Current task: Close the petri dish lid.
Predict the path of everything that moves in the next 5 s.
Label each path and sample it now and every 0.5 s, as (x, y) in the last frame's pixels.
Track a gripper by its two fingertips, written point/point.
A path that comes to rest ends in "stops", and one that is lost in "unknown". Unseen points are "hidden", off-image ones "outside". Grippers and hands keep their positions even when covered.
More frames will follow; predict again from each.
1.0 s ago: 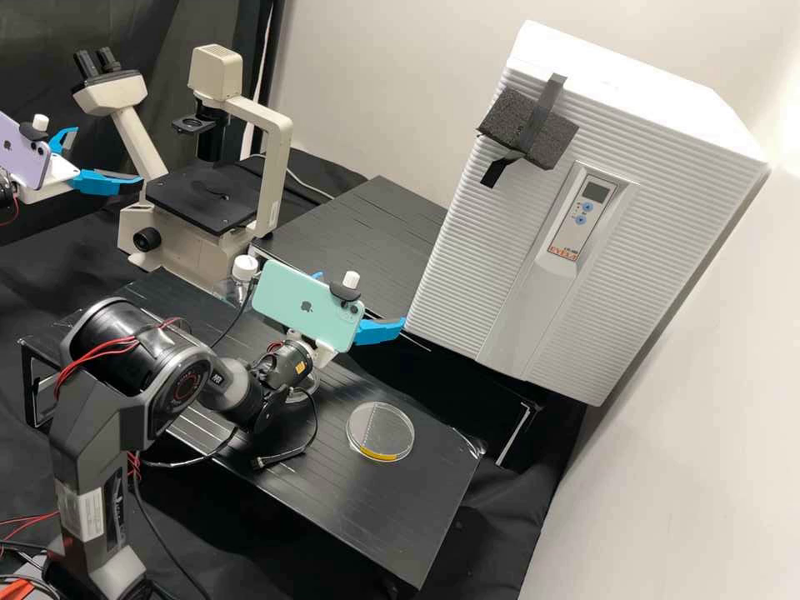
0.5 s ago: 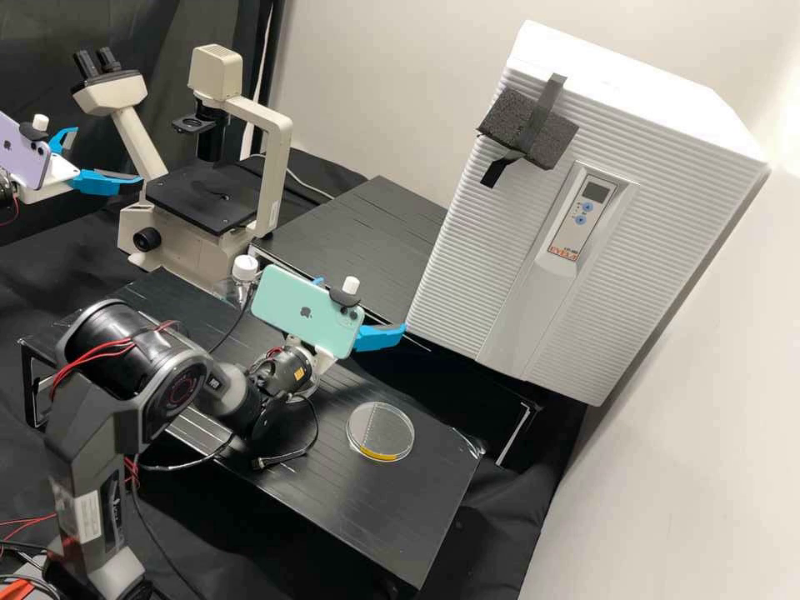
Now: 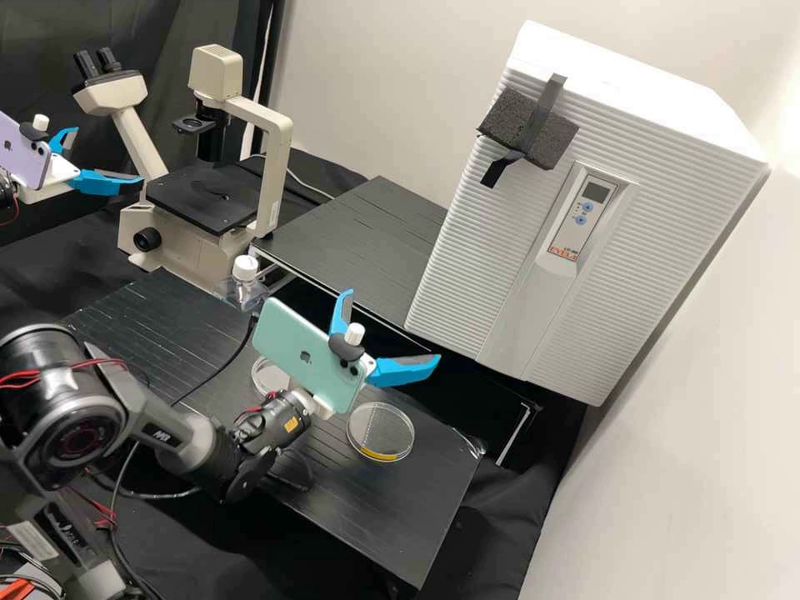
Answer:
clear petri dish lid: (380, 431) (380, 431) (380, 431) (380, 431) (380, 431) (380, 431) (380, 431) (380, 430) (361, 406) (330, 368) (301, 349)
robot's right gripper: (430, 370)/(351, 306) (428, 428)/(354, 359) (420, 446)/(348, 377) (420, 450)/(349, 381) (427, 453)/(356, 382) (424, 458)/(353, 389) (419, 448)/(364, 394) (421, 447)/(366, 394) (419, 446)/(365, 390) (376, 384)/(310, 335) (337, 344)/(263, 316)

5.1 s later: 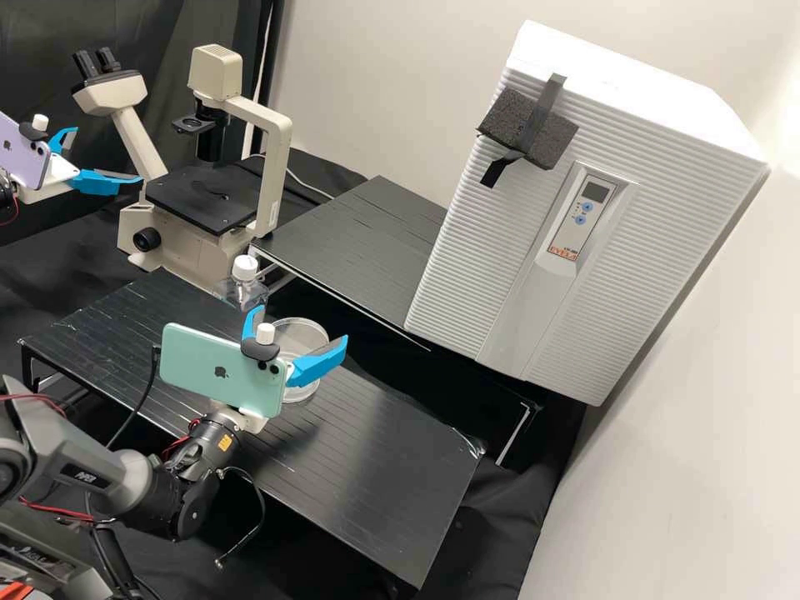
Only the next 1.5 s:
clear petri dish lid: (295, 346) (290, 363) (288, 366) (288, 370)
robot's right gripper: (337, 347)/(264, 319) (332, 357)/(259, 335) (332, 359)/(258, 339) (344, 374)/(251, 349)

